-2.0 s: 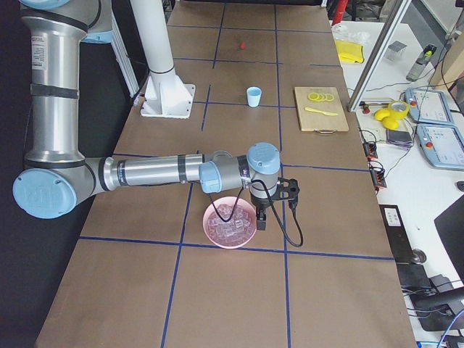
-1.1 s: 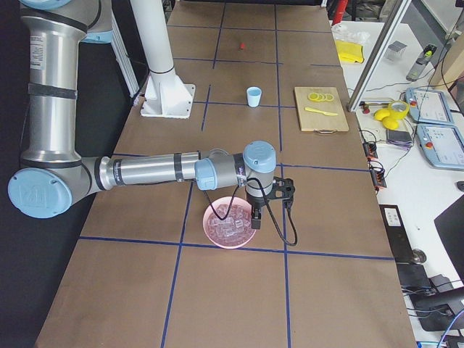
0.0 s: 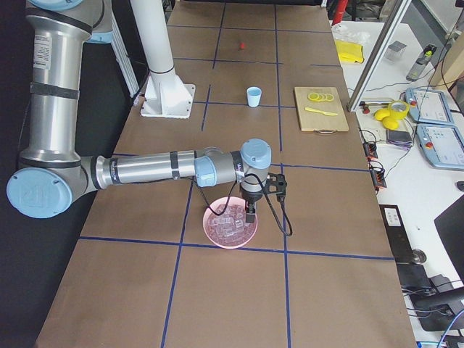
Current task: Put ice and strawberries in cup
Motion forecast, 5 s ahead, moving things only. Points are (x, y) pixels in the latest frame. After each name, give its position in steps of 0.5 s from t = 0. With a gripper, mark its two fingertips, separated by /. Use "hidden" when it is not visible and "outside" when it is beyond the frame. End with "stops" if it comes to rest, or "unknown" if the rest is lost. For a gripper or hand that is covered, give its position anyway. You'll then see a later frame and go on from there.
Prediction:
clear ice cube: (225, 223) (225, 223) (225, 223) (225, 223) (225, 223) (225, 223) (225, 223) (225, 221) (224, 217) (229, 201) (240, 175)
robot's right gripper: (247, 199)/(245, 221) (237, 204)/(231, 226) (233, 207)/(223, 225) (232, 210)/(222, 225) (230, 212)/(221, 226) (229, 212)/(220, 226) (228, 215)/(221, 225) (228, 217)/(223, 224) (227, 216)/(224, 221) (230, 199)/(226, 204) (254, 153)/(251, 158)

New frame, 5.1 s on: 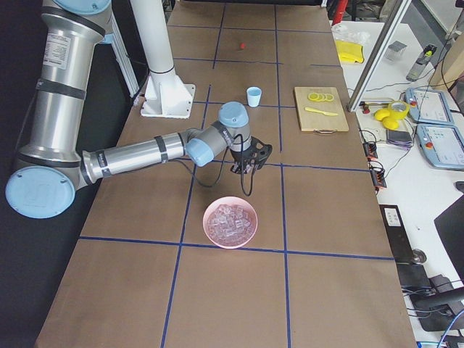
clear ice cube: (241, 170) (248, 127) (254, 84) (253, 87) (253, 89) hidden hidden hidden hidden hidden hidden
robot's right gripper: (258, 144)/(254, 149) (264, 96)/(261, 100) (260, 84)/(257, 88) (257, 86)/(254, 89) (259, 82)/(252, 91) (274, 94)/(265, 105) (263, 145)/(255, 159) (231, 196)/(226, 213) (219, 214)/(218, 233) (222, 219)/(222, 237) (223, 224)/(225, 240)

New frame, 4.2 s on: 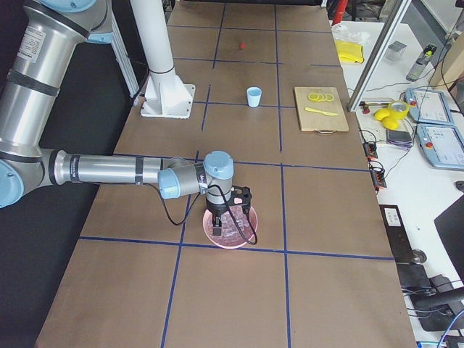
clear ice cube: (232, 232) (232, 232) (232, 232) (232, 232) (232, 232) (232, 232) (233, 211) (243, 165) (254, 116) (253, 104) (252, 92)
robot's right gripper: (221, 218)/(221, 237) (222, 221)/(223, 238) (225, 224)/(227, 239) (226, 225)/(228, 238) (227, 226)/(229, 237) (227, 229)/(228, 234) (230, 215)/(231, 220) (245, 169)/(245, 174) (257, 116)/(256, 120) (256, 88)/(255, 91) (255, 86)/(253, 89)

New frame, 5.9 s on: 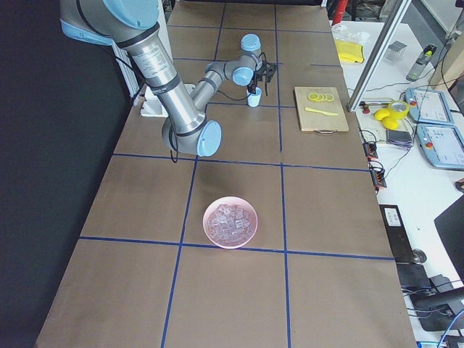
clear ice cube: (239, 224) (239, 224) (239, 224) (239, 224) (239, 224) (239, 224) (239, 224) (239, 224) (239, 224) (240, 219) (243, 194)
robot's right gripper: (260, 81)/(254, 93) (266, 85)/(260, 97) (264, 117)/(259, 132) (245, 168)/(243, 185) (230, 202)/(229, 222) (235, 207)/(235, 226) (235, 206)/(236, 223) (235, 212)/(236, 229) (236, 217)/(237, 230) (239, 214)/(240, 219) (248, 177)/(248, 181)

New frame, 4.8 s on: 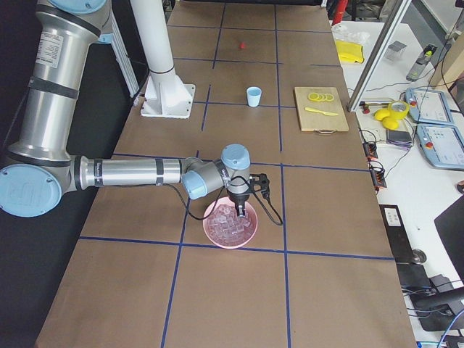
clear ice cube: (241, 214) (244, 164) (247, 114) (249, 87) hidden hidden hidden hidden hidden hidden hidden
robot's left gripper: outside outside outside outside outside outside (258, 7)/(254, 11) (253, 25)/(249, 31) (247, 32)/(244, 39) (242, 37)/(239, 44) (241, 40)/(238, 47)
robot's right gripper: (242, 196)/(243, 201) (256, 143)/(255, 148) (254, 98)/(252, 102) (255, 82)/(254, 85) (256, 83)/(254, 86) (257, 80)/(251, 91) (268, 84)/(260, 98) (277, 105)/(269, 122) (277, 115)/(270, 134) stops

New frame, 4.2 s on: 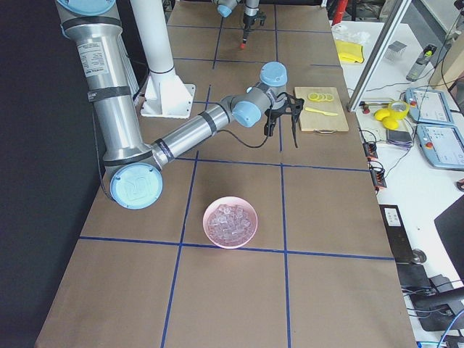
robot's left gripper: (244, 34)/(242, 41) (241, 39)/(238, 46) (241, 41)/(239, 47) (241, 43)/(239, 48) (241, 45)/(240, 47) (248, 47)/(247, 49) (253, 65)/(253, 66) (250, 84)/(250, 86) (249, 85)/(249, 88) (253, 81)/(254, 85) (263, 56)/(264, 60)
robot's right gripper: (277, 116)/(270, 134) (277, 117)/(270, 135) (277, 116)/(270, 134) (277, 115)/(270, 133) (276, 114)/(270, 133) (276, 115)/(270, 133) (276, 115)/(269, 134) (276, 115)/(269, 134) (276, 116)/(269, 134) (276, 116)/(269, 134) (279, 126)/(273, 146)

